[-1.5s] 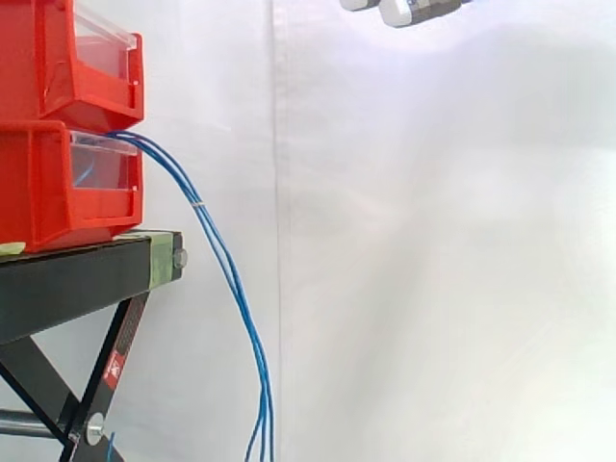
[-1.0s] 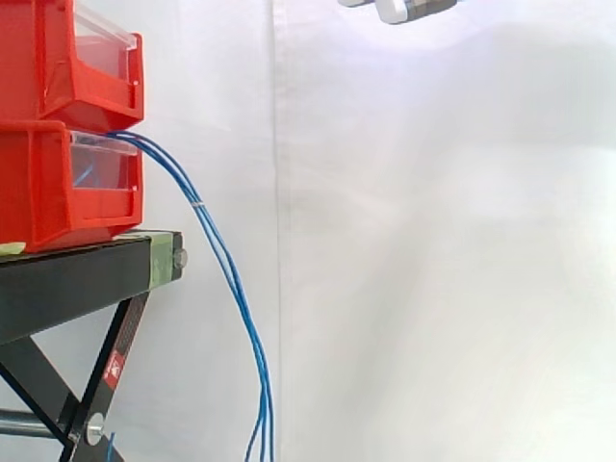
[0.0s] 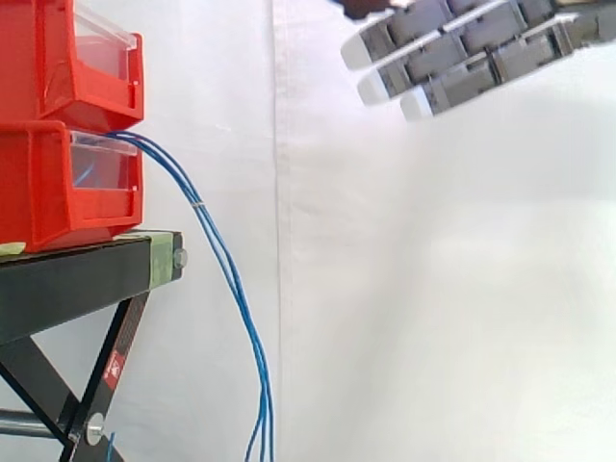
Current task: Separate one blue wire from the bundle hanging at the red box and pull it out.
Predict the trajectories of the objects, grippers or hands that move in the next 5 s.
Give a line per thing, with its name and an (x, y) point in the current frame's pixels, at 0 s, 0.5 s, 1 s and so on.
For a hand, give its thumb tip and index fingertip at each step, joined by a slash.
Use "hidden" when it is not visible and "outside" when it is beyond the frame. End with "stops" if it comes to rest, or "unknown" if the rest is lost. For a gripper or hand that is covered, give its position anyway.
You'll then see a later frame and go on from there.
five-fingered robot hand: (414, 0)/(337, 0) (404, 52)/(332, 96) (395, 105)/(327, 193) (321, 164)/(269, 245) (294, 198)/(244, 276) (271, 189)/(227, 268) (254, 179)/(215, 260) (249, 172)/(213, 251) (243, 181)/(214, 254) (210, 193)/(184, 276) (190, 199)/(167, 289)

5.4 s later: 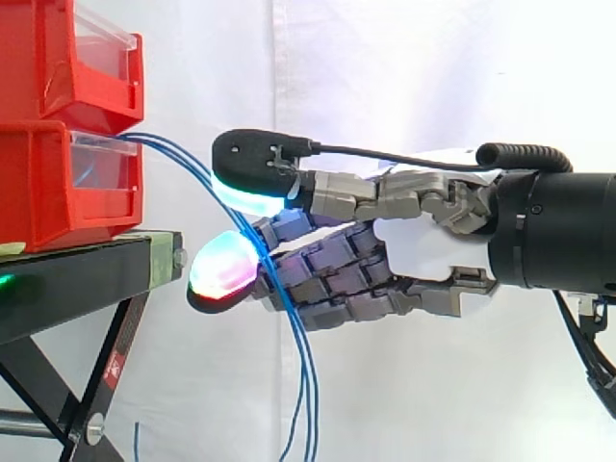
blue wire: (273, 269) (302, 258) (308, 252) (327, 245) (318, 251) (309, 254) (308, 254) (308, 255) (302, 258) (278, 267) (264, 272)
blue wire: (270, 272) (300, 260) (305, 255) (322, 247) (313, 254) (303, 258) (303, 258) (301, 259) (296, 262) (274, 270) (261, 274)
blue wire: (271, 279) (304, 269) (310, 266) (330, 261) (320, 266) (306, 270) (306, 270) (306, 270) (298, 271) (273, 275) (260, 278)
five-fingered robot hand: (218, 189)/(197, 275) (218, 138)/(193, 221) (208, 125)/(187, 206) (198, 119)/(188, 189) (201, 138)/(194, 201) (205, 155)/(195, 210) (205, 158)/(195, 208) (206, 158)/(194, 206) (207, 166)/(196, 213) (206, 172)/(194, 219) (200, 174)/(190, 222)

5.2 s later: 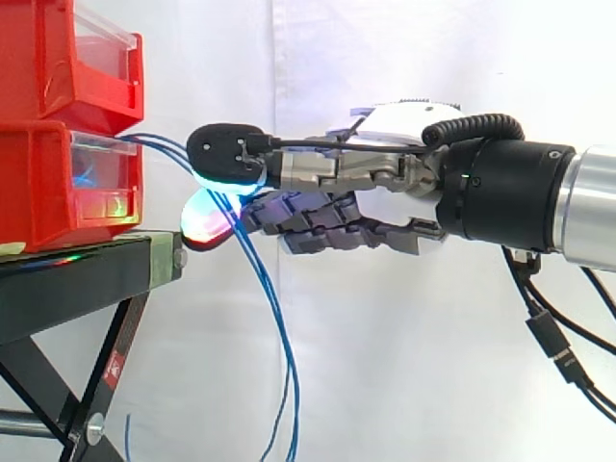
blue wire: (264, 271) (264, 271) (273, 268) (277, 266) (272, 267) (267, 269) (267, 269) (269, 269) (270, 269) (291, 258) (292, 258)
blue wire: (262, 274) (262, 274) (269, 271) (271, 269) (268, 270) (265, 272) (265, 272) (266, 272) (267, 272) (286, 262) (288, 261)
blue wire: (261, 278) (259, 278) (234, 280) (224, 281) (218, 282) (218, 282) (218, 282) (219, 283) (220, 283) (220, 283) (214, 283)
five-fingered robot hand: (197, 175)/(188, 223) (189, 180)/(184, 229) (184, 177)/(180, 224) (183, 173)/(177, 216) (183, 171)/(174, 215) (187, 168)/(171, 215) (189, 171)/(172, 214) (190, 174)/(175, 214) (191, 178)/(178, 214) (198, 164)/(187, 195) (208, 168)/(193, 201)

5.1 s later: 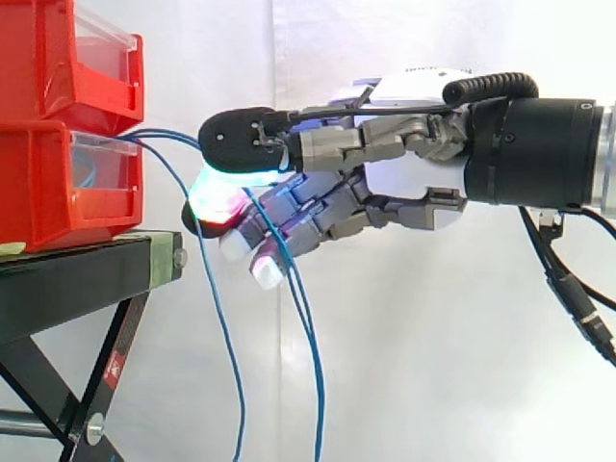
blue wire: (291, 259) (321, 255) (351, 251) (374, 241) (388, 229) (385, 222) (393, 225) (389, 219) (387, 220) (383, 225) (384, 231)
blue wire: (287, 262) (344, 259) (401, 255) (430, 241) (418, 228) (335, 242) (340, 244) (328, 241) (330, 245) (329, 241) (341, 237)
blue wire: (212, 283) (200, 281) (188, 280) (187, 280) (192, 280) (191, 280) (189, 280) (196, 281) (190, 280) stops
five-fingered robot hand: (210, 170)/(194, 203) (222, 181)/(206, 222) (235, 191)/(218, 240) (248, 183)/(231, 235) (259, 168)/(241, 217) (263, 178)/(242, 213) (268, 184)/(248, 218) (264, 165)/(254, 225) (275, 206)/(254, 228) (263, 159)/(257, 227) (265, 174)/(263, 225)

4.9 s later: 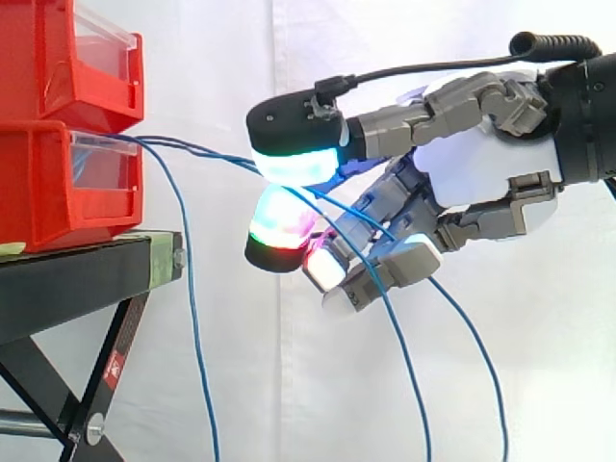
blue wire: (383, 230) (387, 234) (385, 227) (386, 226) (388, 228) (389, 229) (391, 227) (392, 224) stops
blue wire: (342, 236) (341, 240) (326, 245) (332, 247) (342, 248) (353, 248) (311, 257) (257, 268) (202, 278) stops
five-fingered robot hand: (265, 170)/(264, 224) (269, 187)/(261, 229) (280, 219)/(255, 231) (279, 218)/(255, 231) (275, 208)/(255, 230) (270, 199)/(256, 228) (265, 177)/(257, 225) (260, 152)/(258, 221) (255, 126)/(259, 217) (259, 157)/(259, 216) (257, 157)/(257, 214)

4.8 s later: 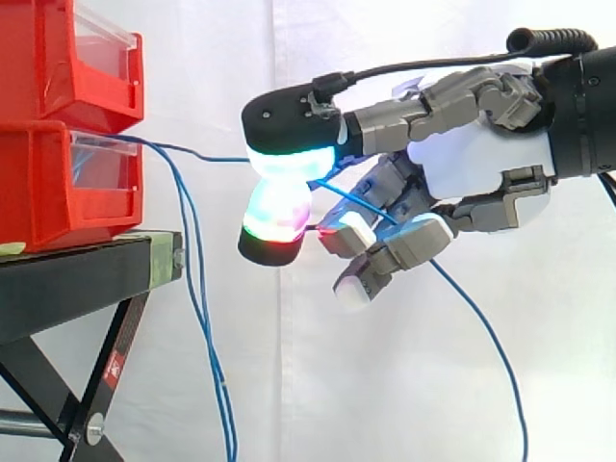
blue wire: (397, 223) (392, 216) (408, 193) (423, 168) (427, 156) (427, 155) (438, 149) (436, 152) (433, 154) stops
five-fingered robot hand: (261, 167)/(259, 216) (251, 141)/(255, 211) (251, 94)/(258, 173) (262, 82)/(265, 139) (269, 88)/(266, 127) (259, 41)/(267, 124) (265, 65)/(269, 122) (265, 69)/(269, 121) (265, 73)/(269, 120) (261, 60)/(269, 119) (264, 69)/(268, 122)

